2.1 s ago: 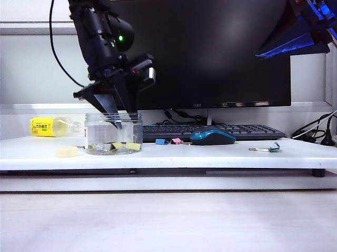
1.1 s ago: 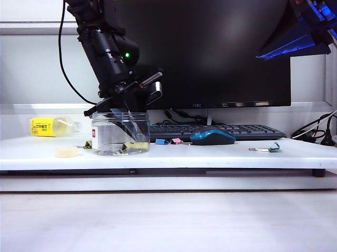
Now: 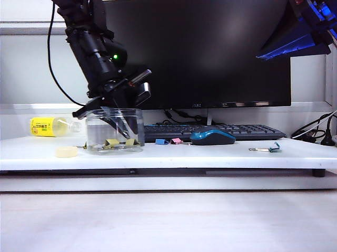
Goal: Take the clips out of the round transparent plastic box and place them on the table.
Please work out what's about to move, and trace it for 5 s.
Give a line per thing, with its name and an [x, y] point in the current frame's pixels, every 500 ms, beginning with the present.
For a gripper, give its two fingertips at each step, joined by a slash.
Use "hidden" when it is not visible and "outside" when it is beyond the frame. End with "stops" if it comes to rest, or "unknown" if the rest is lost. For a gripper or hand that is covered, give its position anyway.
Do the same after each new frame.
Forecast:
round transparent plastic box: [115, 131] [109, 131] [109, 133] stops
yellow binder clip: [131, 142] [125, 142] [122, 144] [122, 144] [122, 145] [121, 145] [121, 146] [124, 145] [123, 129] [117, 102] [88, 104]
yellow binder clip: [111, 144] [105, 144] [103, 146] [103, 146] [103, 146] [101, 146] [100, 146] [100, 146] [100, 146] stops
yellow binder clip: [89, 145] [87, 147] [87, 147] [87, 147] [87, 147] [86, 147] [85, 147] [82, 145] [73, 143] stops
robot's left gripper: [129, 139]/[136, 135] [123, 138]/[130, 134] [115, 127]/[122, 124] [116, 131]/[124, 126] [113, 135]/[121, 131] [113, 137]/[121, 132] [110, 143]/[118, 139] [119, 141]/[120, 141] [124, 122]/[125, 122] [112, 95]/[113, 95] [85, 90]/[86, 89]

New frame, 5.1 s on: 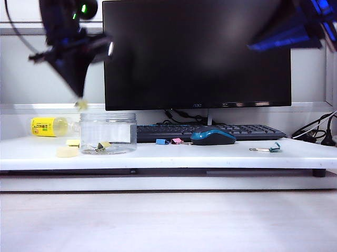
round transparent plastic box: [108, 134] [108, 134] [108, 134] [108, 134] [108, 134] [106, 134] [104, 135] [103, 135] [106, 135] [98, 135] [93, 135]
yellow binder clip: [81, 104] [61, 128] [52, 143] stops
yellow binder clip: [103, 146] [103, 146] [103, 146] [103, 146] [103, 146] [103, 147] [103, 148] [97, 149] [94, 148] [84, 148] [78, 149]
beige eraser block: [67, 152] [67, 152] [67, 152] [67, 152] [67, 152] [65, 152] [63, 152] [58, 153] [58, 153] [54, 153] [51, 153]
robot's left gripper: [78, 99]/[79, 99] [50, 121]/[51, 120] [46, 132]/[59, 131] [71, 95]/[83, 89] [93, 107]/[105, 105] [94, 117]/[107, 114] [96, 141]/[110, 140] [97, 153]/[111, 153] [106, 153]/[118, 153] [83, 149]/[94, 151] [84, 145]/[93, 147]
robot's right gripper: [248, 44]/[251, 48] [229, 25]/[232, 29] [229, 27]/[231, 32] [228, 31]/[230, 35] [224, 36]/[226, 41] [222, 35]/[225, 39] [223, 38]/[226, 42] [223, 38]/[226, 43] [225, 41]/[228, 45] stops

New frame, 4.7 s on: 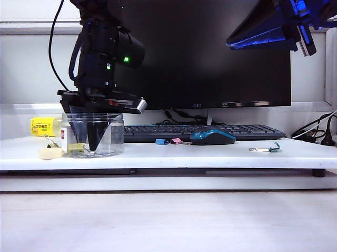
round transparent plastic box: [93, 135] [93, 135] [93, 135] [91, 135] [91, 135] [91, 135] [87, 136] [85, 136] [87, 135] [104, 135] [110, 134]
yellow binder clip: [78, 149] [78, 149] [78, 149] [77, 149] [75, 149] [75, 149] [71, 150] [68, 150] [75, 149] [109, 138] [118, 107]
beige eraser block: [51, 153] [51, 153] [51, 153] [47, 154] [47, 154] [47, 154] [42, 154] [39, 154] stops
robot's left gripper: [82, 148]/[93, 151] [87, 136]/[96, 138] [85, 122]/[90, 123] [74, 137]/[78, 138] [76, 138]/[80, 139] [76, 138]/[80, 139] [72, 144]/[76, 145] [71, 155]/[75, 157] [81, 155]/[84, 156] [115, 148]/[118, 149] [124, 110]/[128, 110]

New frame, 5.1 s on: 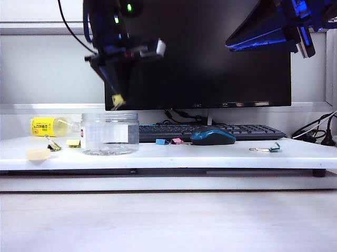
yellow binder clip: [118, 101] [166, 86] [173, 130] [173, 139] [177, 142] [181, 146] [184, 149] stops
robot's left gripper: [124, 104]/[128, 104] [171, 84]/[175, 82] [179, 129]/[183, 127] [176, 134]/[192, 130] [185, 132]/[203, 122] [192, 128]/[196, 126] [187, 123]/[196, 118] [159, 2]/outside outside stops
robot's right gripper: [225, 44]/[228, 48] [231, 46]/[234, 49] [230, 45]/[233, 49] [230, 45]/[233, 49] [230, 46]/[233, 50] [230, 46]/[232, 50] [230, 46]/[232, 50] [232, 39]/[235, 42] outside outside outside

